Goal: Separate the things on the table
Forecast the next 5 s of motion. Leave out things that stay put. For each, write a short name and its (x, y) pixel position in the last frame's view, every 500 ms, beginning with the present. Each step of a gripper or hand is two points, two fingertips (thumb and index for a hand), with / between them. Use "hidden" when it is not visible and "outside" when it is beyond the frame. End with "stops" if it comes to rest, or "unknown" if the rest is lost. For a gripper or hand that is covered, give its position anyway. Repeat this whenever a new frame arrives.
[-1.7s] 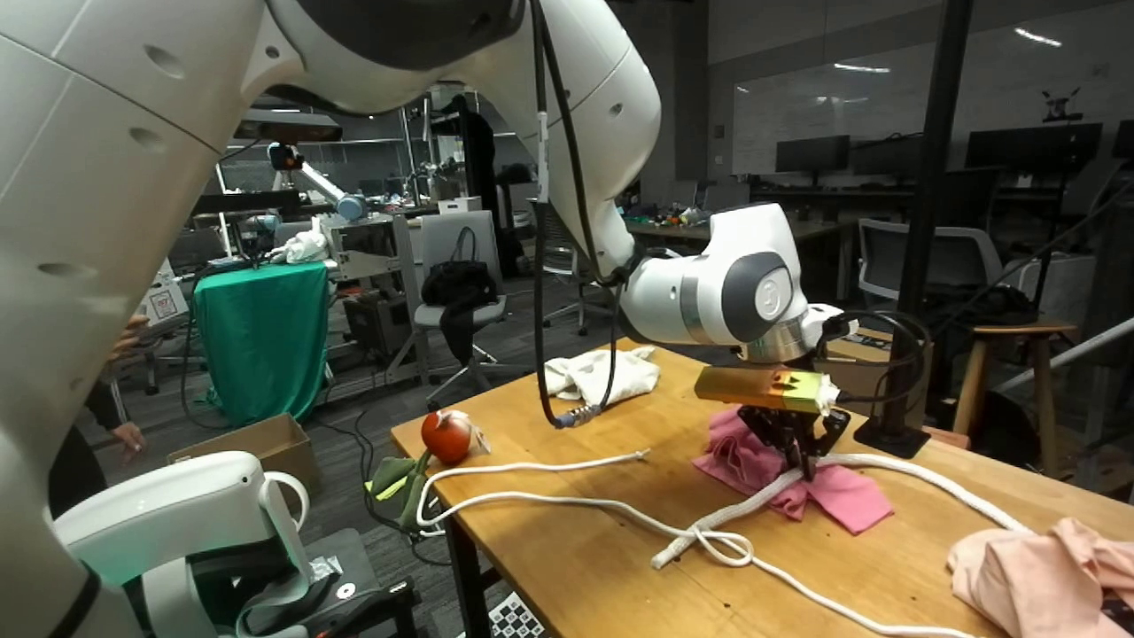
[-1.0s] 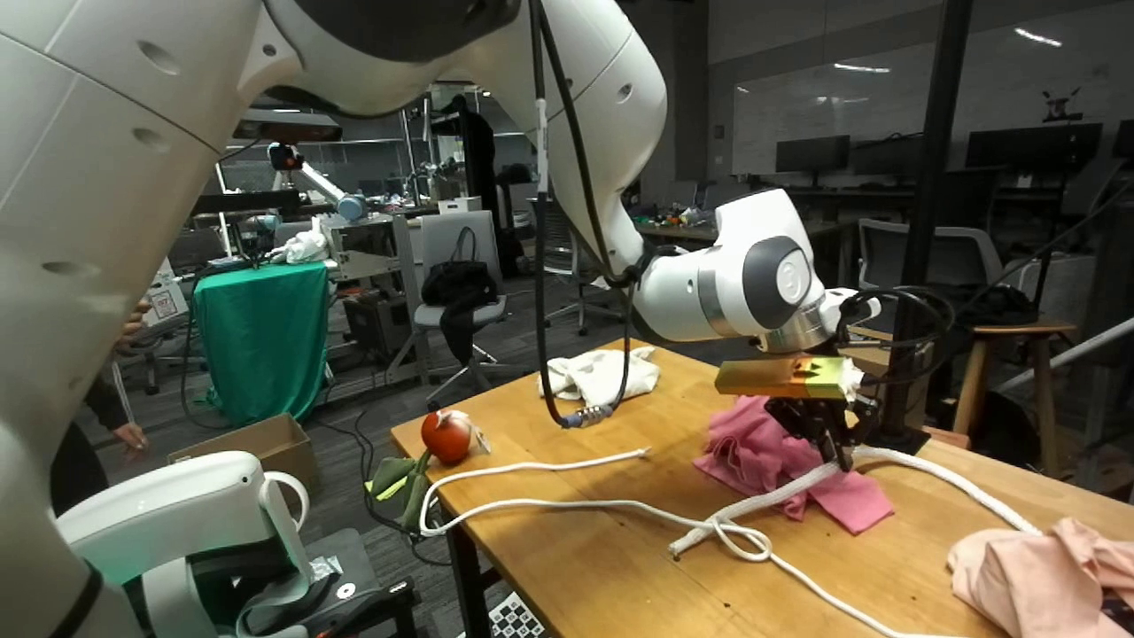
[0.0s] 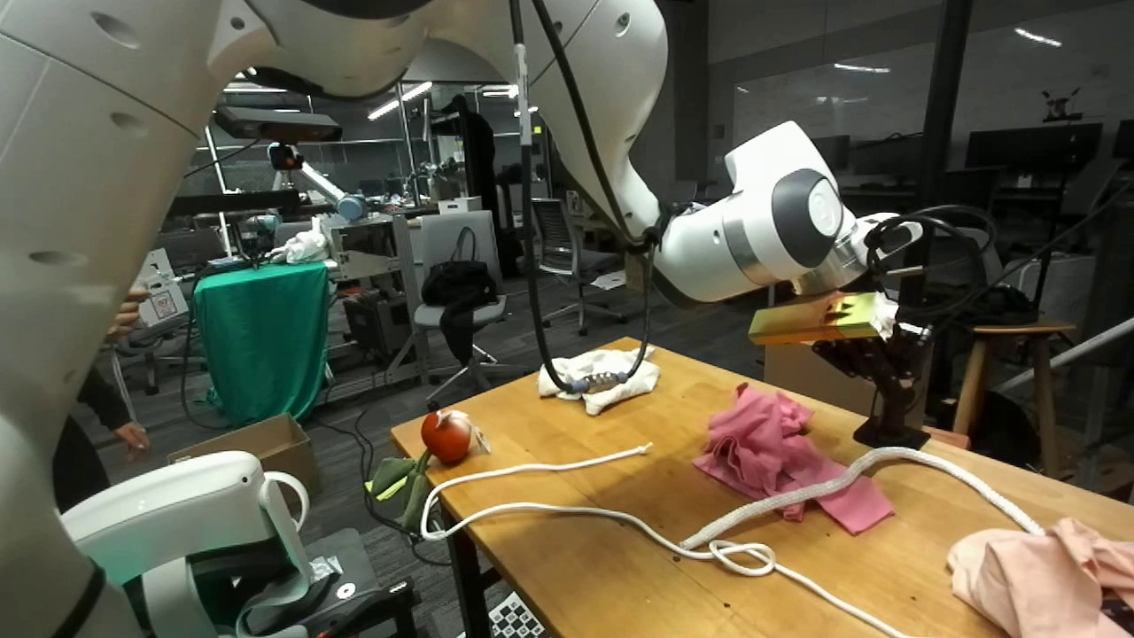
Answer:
pink cloth: (781, 461) (781, 461) (781, 461) (782, 466) (785, 474) (785, 477) (778, 474) (770, 455) (768, 419) (767, 387) (793, 390)
human hand on the left: (131, 294)/(149, 292) (134, 306)/(160, 300) (136, 318)/(171, 309) (134, 337)/(174, 331) (130, 363)/(175, 358) (133, 364)/(167, 358) (137, 352)/(163, 346) (140, 342)/(163, 335) outside outside outside
gripper: (911, 400)/(896, 399) (902, 424)/(859, 422) (852, 439)/(784, 434) (819, 449)/(754, 440) (808, 485)/(744, 464) (806, 493)/(744, 463) (792, 489)/(752, 469) (770, 477)/(754, 469) (764, 435)/(749, 429) (771, 380)/(756, 374) (792, 363)/(776, 356)

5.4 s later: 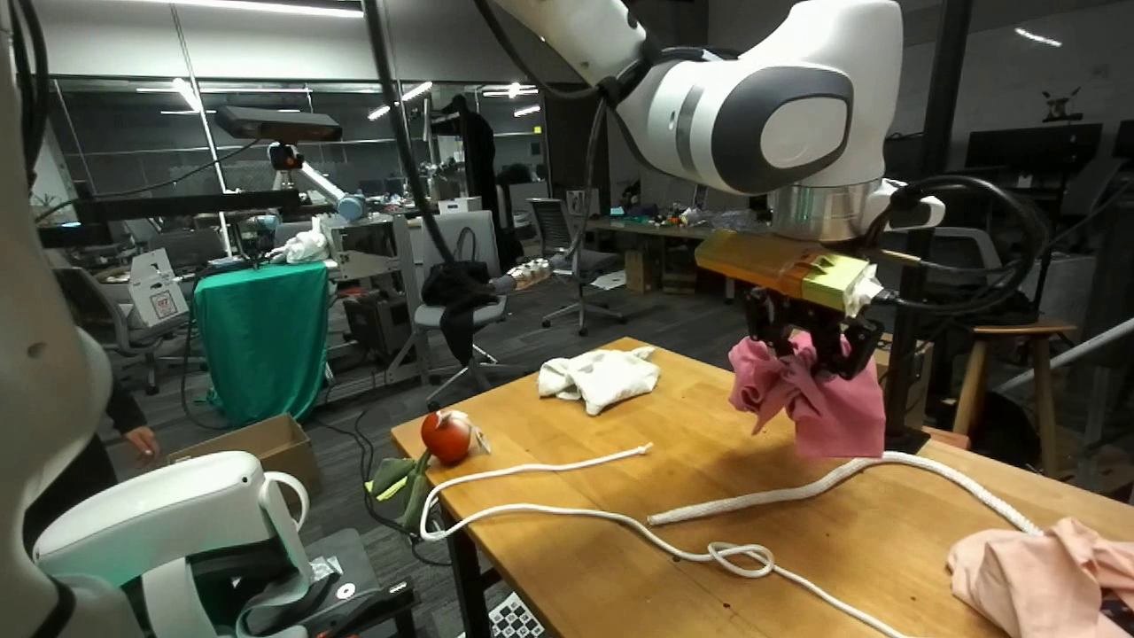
pink cloth: (813, 393) (851, 450) (939, 533) (992, 611) hidden hidden hidden hidden hidden hidden hidden
gripper: (811, 389)/(791, 381) (841, 437)/(817, 424) (913, 518)/(883, 496) outside/(1038, 627) outside outside outside outside outside outside (960, 588)/(906, 522)

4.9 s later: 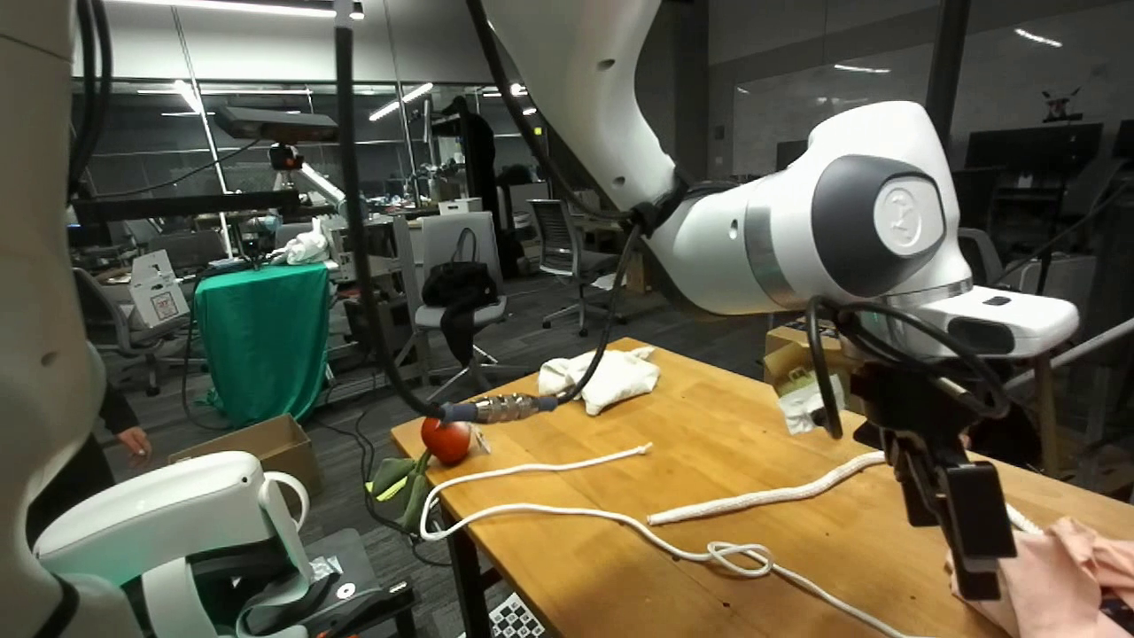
thin knotted white rope: (647, 535) (647, 535) (647, 535) (647, 535) (647, 535) (647, 535) (647, 536) (650, 542) (662, 542) (708, 533) (780, 516)
gripper: (985, 596)/(929, 529) (827, 578)/(785, 513) (776, 585)/(732, 517) (763, 587)/(713, 520) (750, 586)/(701, 523) (759, 590)/(709, 531) (775, 606)/(726, 546) (773, 591)/(749, 562) (791, 565)/(785, 559) (886, 500)/(881, 497) (980, 398)/(974, 396)

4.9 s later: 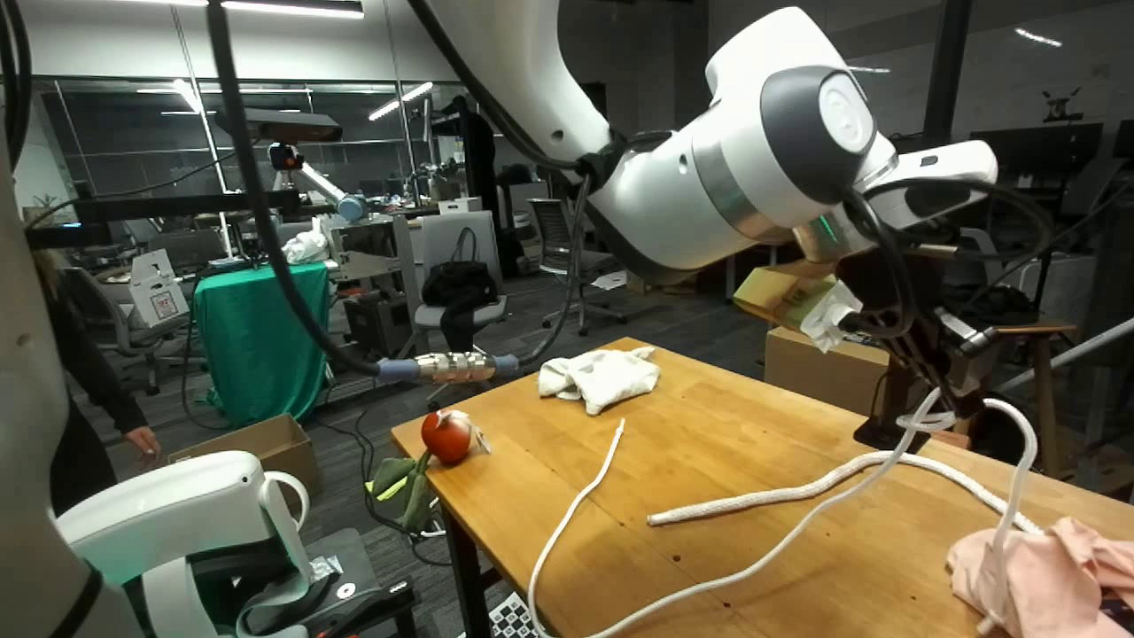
thin knotted white rope: (780, 516) (784, 519) (788, 522) (775, 530) (730, 546) (700, 560) (689, 572) (682, 575) stops
human hand on the right: (159, 447)/(152, 463) (159, 447)/(152, 463) (158, 447)/(151, 463) (158, 447)/(151, 463) (158, 447)/(151, 463) (158, 447)/(151, 463) (159, 447)/(152, 463) (161, 446)/(154, 462) (159, 445)/(152, 461) (152, 441)/(143, 458) (139, 440)/(128, 458)
gripper: (973, 409)/(967, 407) (996, 348)/(991, 346) (965, 342)/(960, 340) (815, 455)/(811, 452) (692, 498)/(689, 495) (741, 544)/(736, 540) (689, 570)/(684, 566) (678, 569)/(660, 551) (727, 569)/(667, 519) (780, 493)/(705, 455) (786, 436)/(709, 415)

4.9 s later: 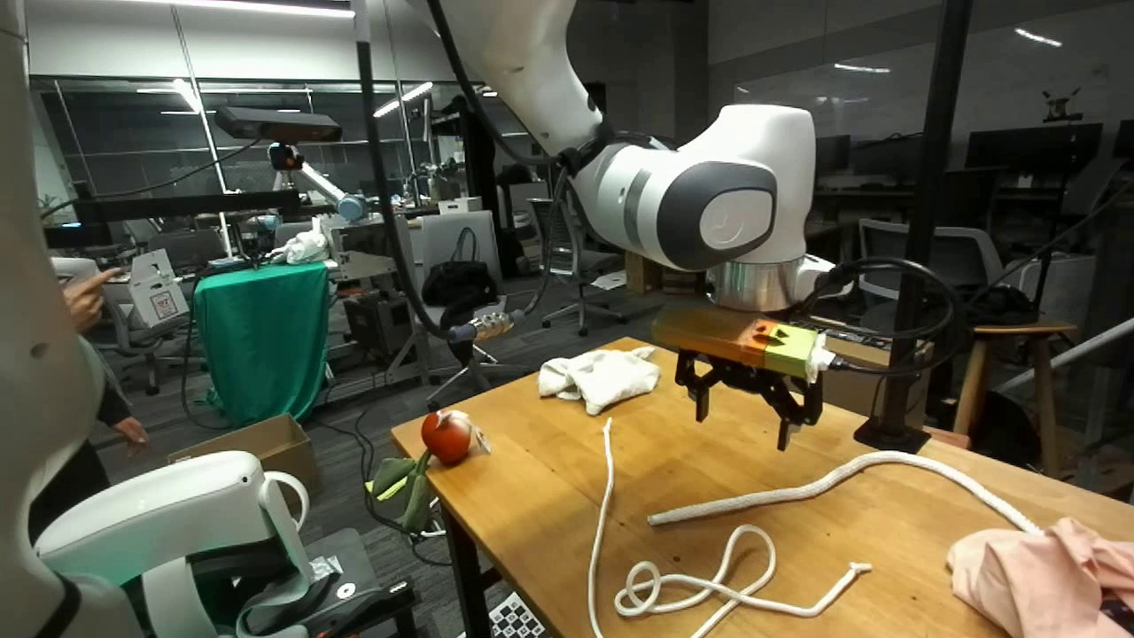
thick white rope: (850, 478) (850, 478) (850, 478) (850, 478) (850, 478) (850, 478) (850, 478) (850, 475) (848, 455) (825, 430) (799, 406)
human hand on the right: (147, 438)/(136, 455) (119, 447)/(107, 465) (112, 454)/(102, 472) (110, 458)/(100, 476) (110, 459)/(99, 477) (111, 459)/(100, 477) (115, 457)/(106, 475) (127, 455)/(118, 473) (137, 455)/(128, 473) stops
human hand on the left: (74, 284)/(120, 269) (105, 307)/(157, 293) (149, 331)/(204, 322) (159, 349)/(212, 344) (156, 361)/(208, 357) (151, 373)/(200, 367) (147, 381)/(193, 374) outside outside outside outside
gripper: (781, 447)/(706, 421) (800, 420)/(723, 408) (820, 430)/(747, 421) (839, 450)/(768, 439) (865, 472)/(793, 457) (875, 482)/(801, 465) (870, 493)/(811, 476) (848, 482)/(833, 478) (836, 429)/(828, 428) (818, 372)/(811, 372) (781, 333)/(774, 334)

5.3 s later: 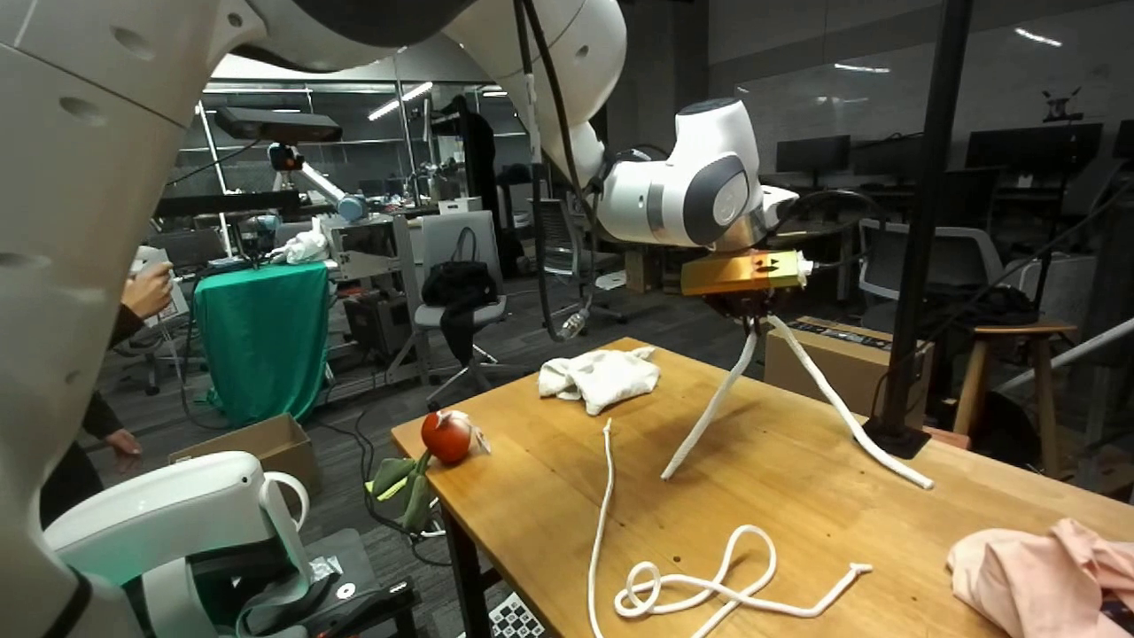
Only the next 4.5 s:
thick white rope: (785, 393) (806, 426) (824, 451) (812, 448) (808, 452) (798, 452) stops
human hand on the right: (140, 450)/(131, 470) (140, 449)/(131, 469) (140, 448)/(131, 468) (141, 448)/(132, 468) (145, 448)/(137, 467) (152, 447)/(143, 465) (164, 444)/(155, 462) stops
human hand on the left: (138, 271)/(170, 264) (162, 294)/(190, 289) (182, 313)/(207, 309) (184, 317)/(209, 312) outside outside outside outside outside outside
gripper: (759, 332)/(752, 333) (782, 383)/(775, 384) (818, 395)/(811, 397) (822, 399)/(813, 401) (846, 407)/(801, 414) (847, 382)/(785, 392) (797, 371)/(728, 379) (726, 380)/(646, 375) (675, 400)/(597, 377) (684, 432)/(600, 414)

